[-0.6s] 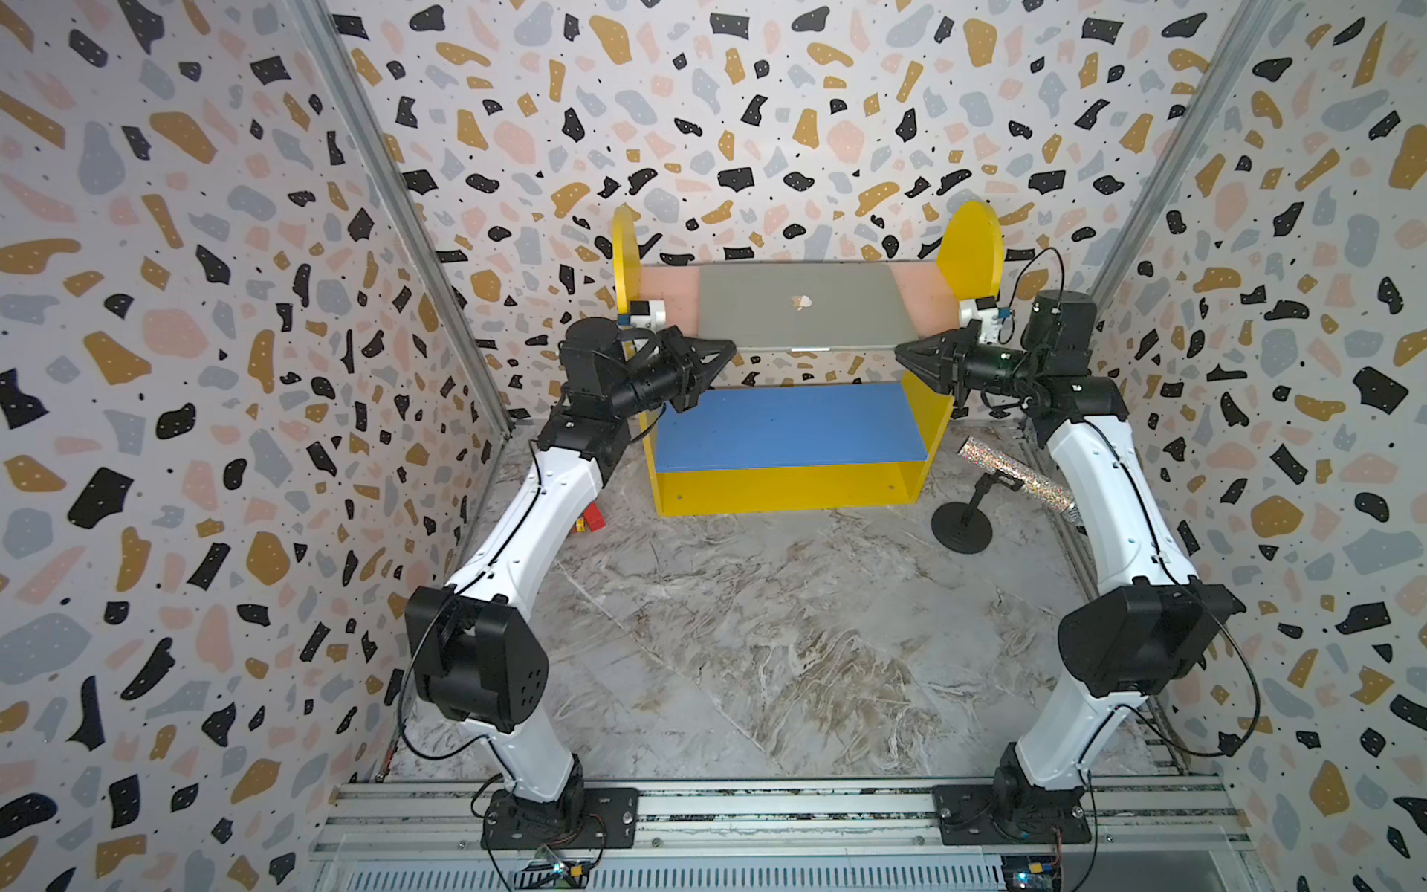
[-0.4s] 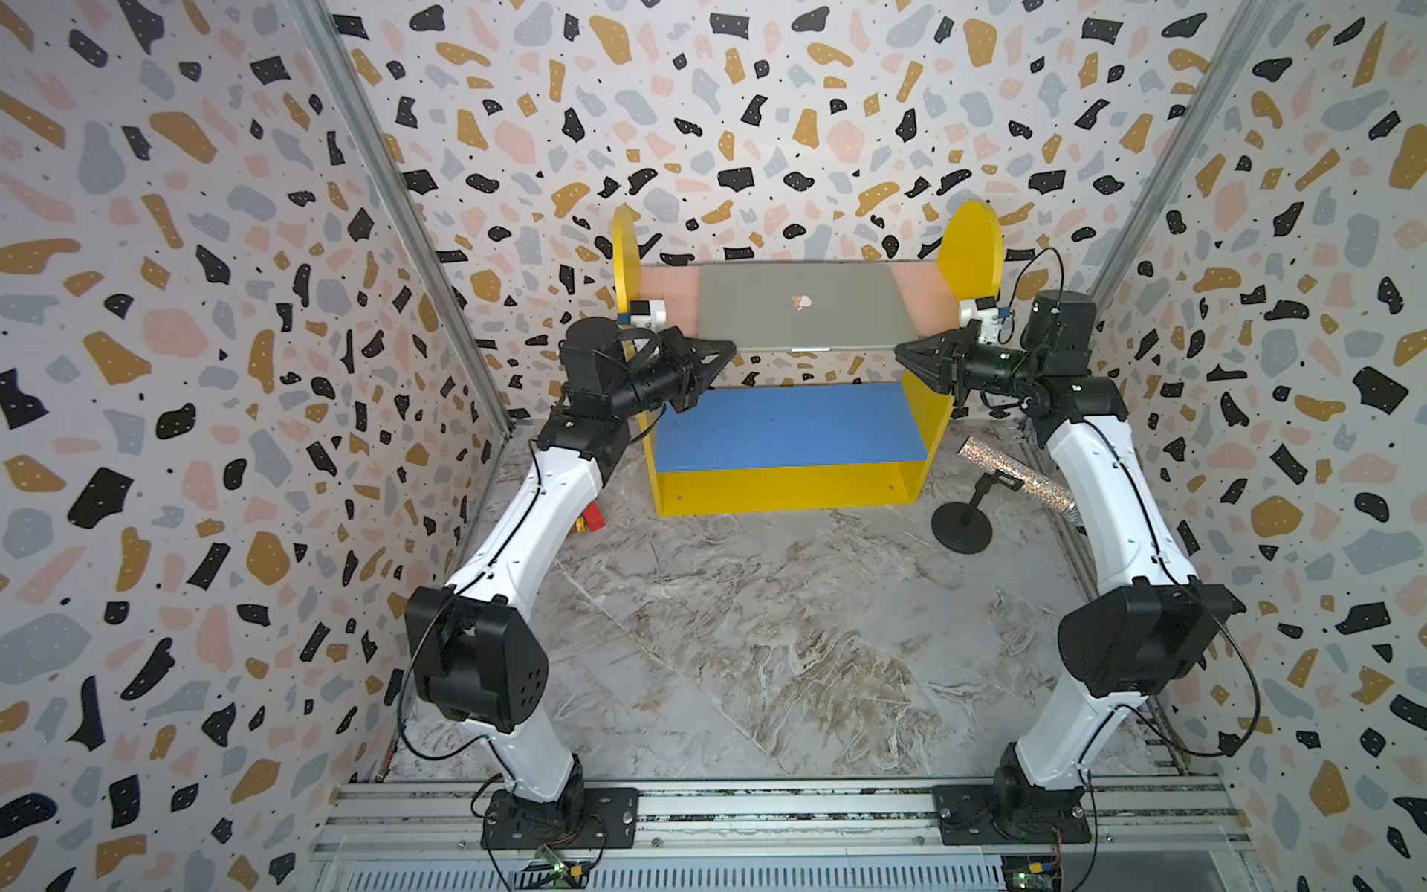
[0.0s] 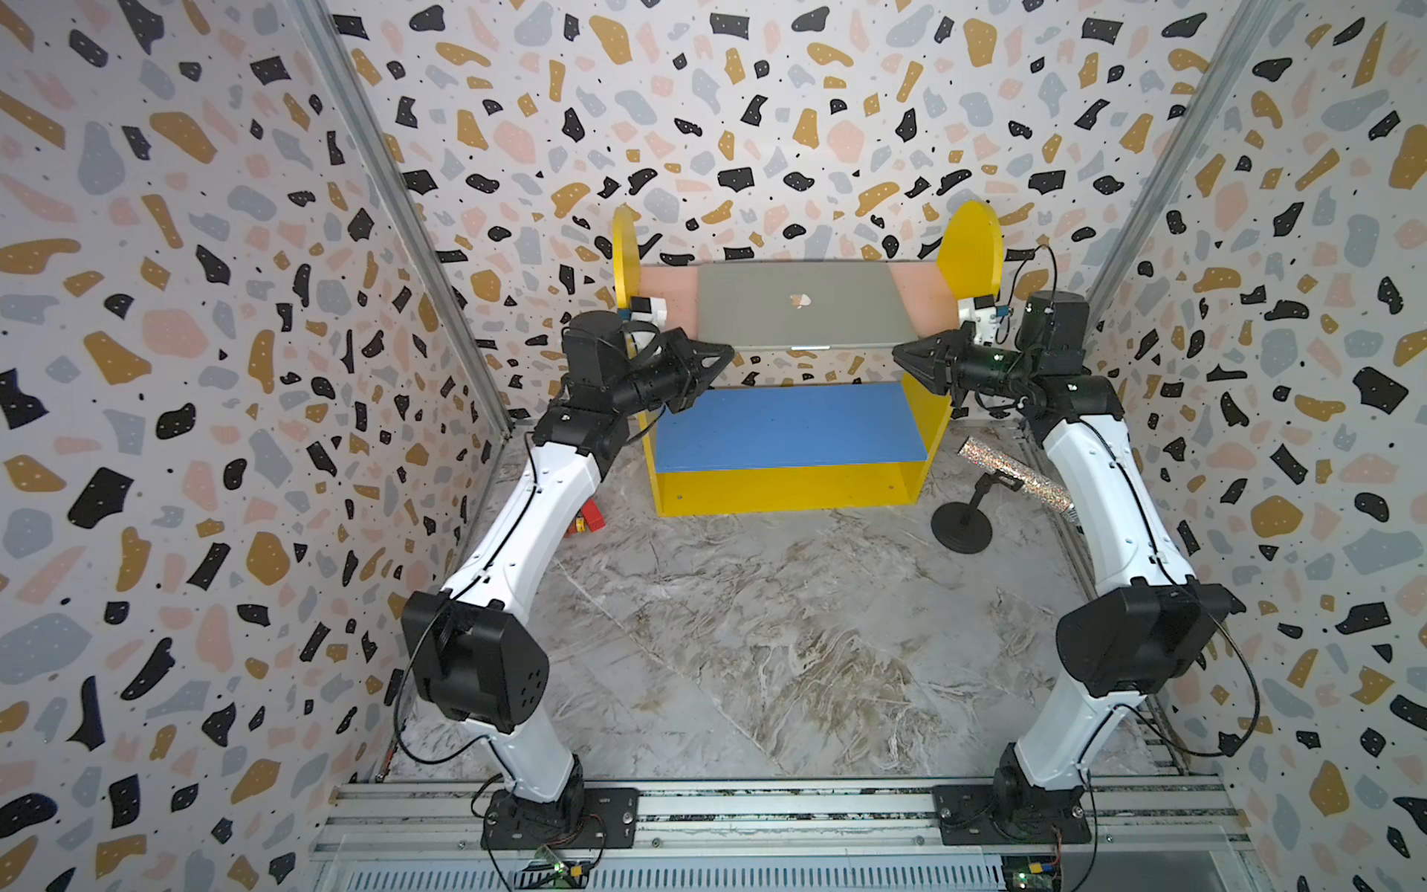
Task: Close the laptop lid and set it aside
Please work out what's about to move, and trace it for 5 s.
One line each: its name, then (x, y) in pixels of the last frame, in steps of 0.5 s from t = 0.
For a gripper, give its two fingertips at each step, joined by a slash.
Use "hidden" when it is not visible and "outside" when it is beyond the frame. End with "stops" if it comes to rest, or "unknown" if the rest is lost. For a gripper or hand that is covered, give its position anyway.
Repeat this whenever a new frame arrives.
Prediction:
robot's right gripper: (896, 349)/(898, 355) (889, 352)/(889, 353) (888, 348)/(888, 349) (890, 335)/(891, 335) (886, 335)/(886, 335) (870, 358)/(871, 358) (869, 351)/(870, 351) (865, 350)/(865, 350) stops

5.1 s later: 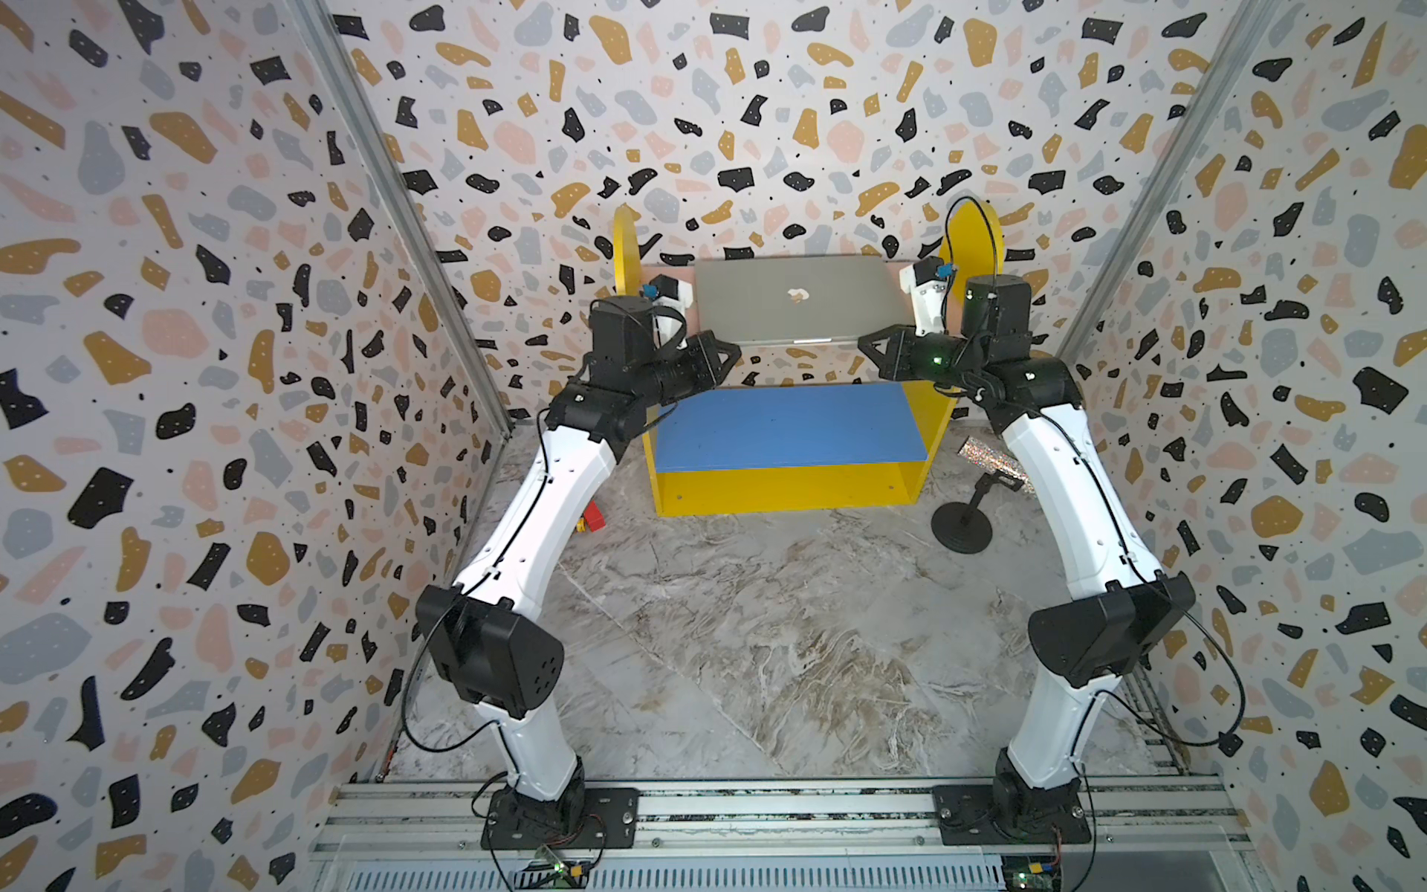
robot's left gripper: (737, 350)/(738, 350) (741, 347)/(742, 346) (742, 345)/(743, 344) (743, 345)/(744, 345) (730, 349)/(731, 348) (674, 400)/(688, 396) (597, 493)/(658, 491) (559, 558)/(624, 554) (555, 572)/(616, 565) (564, 570)/(621, 567) (570, 559)/(627, 559)
robot's right gripper: (863, 341)/(863, 341) (863, 336)/(864, 336) (863, 337)/(864, 337) (862, 338)/(862, 338) (869, 354)/(870, 354) (896, 432)/(938, 423) (912, 548)/(969, 532) (954, 577)/(1018, 580) (955, 581)/(1018, 587) (949, 570)/(1008, 572) (950, 545)/(1007, 550)

